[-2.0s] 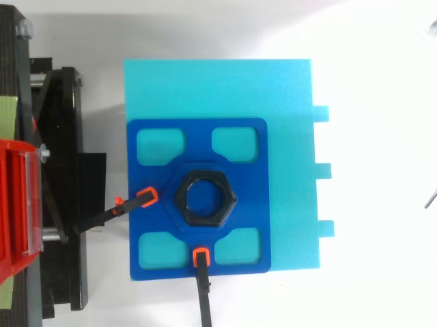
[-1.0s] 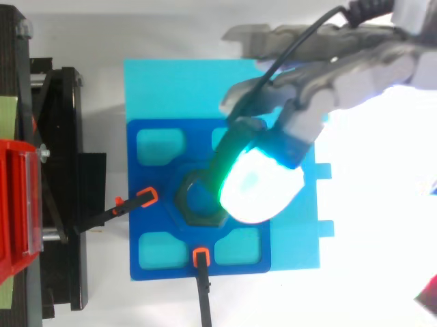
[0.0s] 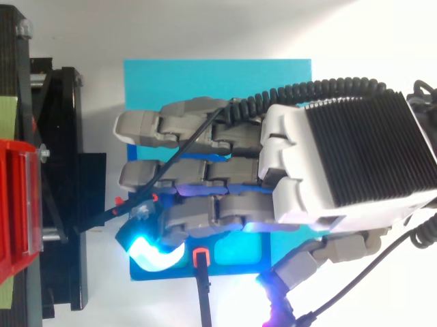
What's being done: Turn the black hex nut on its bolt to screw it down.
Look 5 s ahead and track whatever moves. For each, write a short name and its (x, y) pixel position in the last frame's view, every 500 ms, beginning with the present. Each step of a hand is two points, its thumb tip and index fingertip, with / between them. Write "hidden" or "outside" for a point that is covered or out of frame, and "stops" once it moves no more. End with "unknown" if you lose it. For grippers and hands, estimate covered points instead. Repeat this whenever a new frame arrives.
five-fingered robot hand: (231, 322)/(154, 258) (224, 314)/(154, 257) (217, 307)/(153, 256) (215, 302)/(157, 255) (218, 296)/(157, 251) (223, 271)/(160, 223) (224, 285)/(155, 230) (225, 299)/(150, 237) (227, 313)/(145, 244) (230, 314)/(150, 249) (233, 315)/(155, 253)

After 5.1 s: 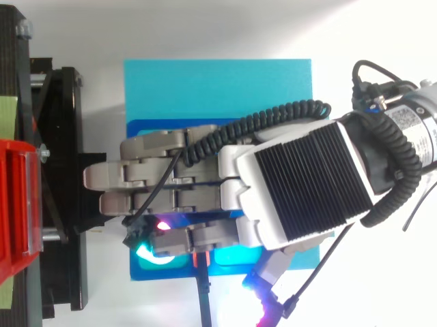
five-fingered robot hand: (234, 315)/(156, 254) (247, 274)/(166, 215) (259, 232)/(176, 177) (247, 282)/(161, 225) (228, 318)/(143, 261) (215, 314)/(137, 260) (219, 312)/(141, 258) (224, 307)/(144, 255) (232, 288)/(153, 237) (243, 254)/(163, 205) (253, 218)/(172, 172)

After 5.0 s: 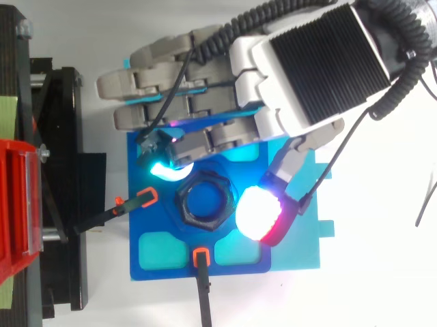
five-fingered robot hand: (253, 218)/(172, 172) (258, 233)/(172, 186) (237, 283)/(151, 236) (234, 295)/(151, 249) (239, 296)/(157, 251) (251, 288)/(164, 250) (267, 274)/(174, 243) (277, 264)/(179, 238) (280, 259)/(177, 236) (271, 277)/(176, 247) (263, 288)/(174, 255)

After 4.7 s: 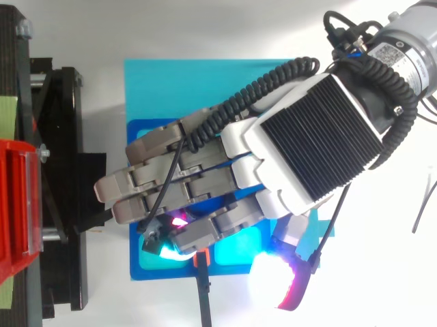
five-fingered robot hand: (268, 286)/(178, 252) (260, 289)/(171, 257) (255, 288)/(167, 257) (261, 267)/(172, 239) (265, 243)/(172, 217) (269, 227)/(174, 202) (276, 208)/(182, 182) (277, 197)/(184, 168) (255, 223)/(160, 189) (239, 245)/(145, 208) (229, 262)/(143, 224)

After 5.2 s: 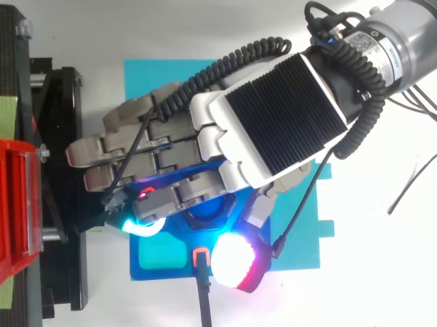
five-fingered robot hand: (229, 265)/(145, 227) (229, 266)/(147, 228) (232, 266)/(150, 228) (232, 265)/(149, 228) (235, 262)/(152, 226) (244, 246)/(158, 213) (254, 229)/(165, 200) (270, 189)/(180, 161) (272, 211)/(173, 185) (248, 285)/(150, 256) (237, 317)/(143, 289)

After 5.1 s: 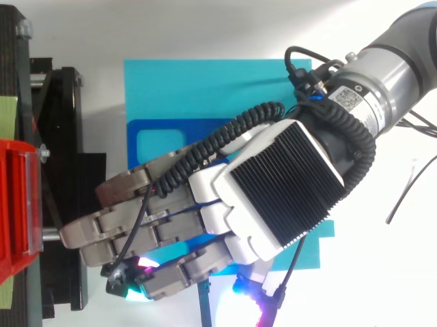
five-fingered robot hand: (235, 322)/(142, 294) (242, 309)/(153, 281) (241, 297)/(154, 270) (247, 277)/(159, 252) (253, 257)/(165, 233) (259, 236)/(170, 213) (264, 208)/(178, 182) (269, 197)/(180, 170) (274, 212)/(176, 186) (244, 278)/(145, 253) (225, 312)/(131, 289)

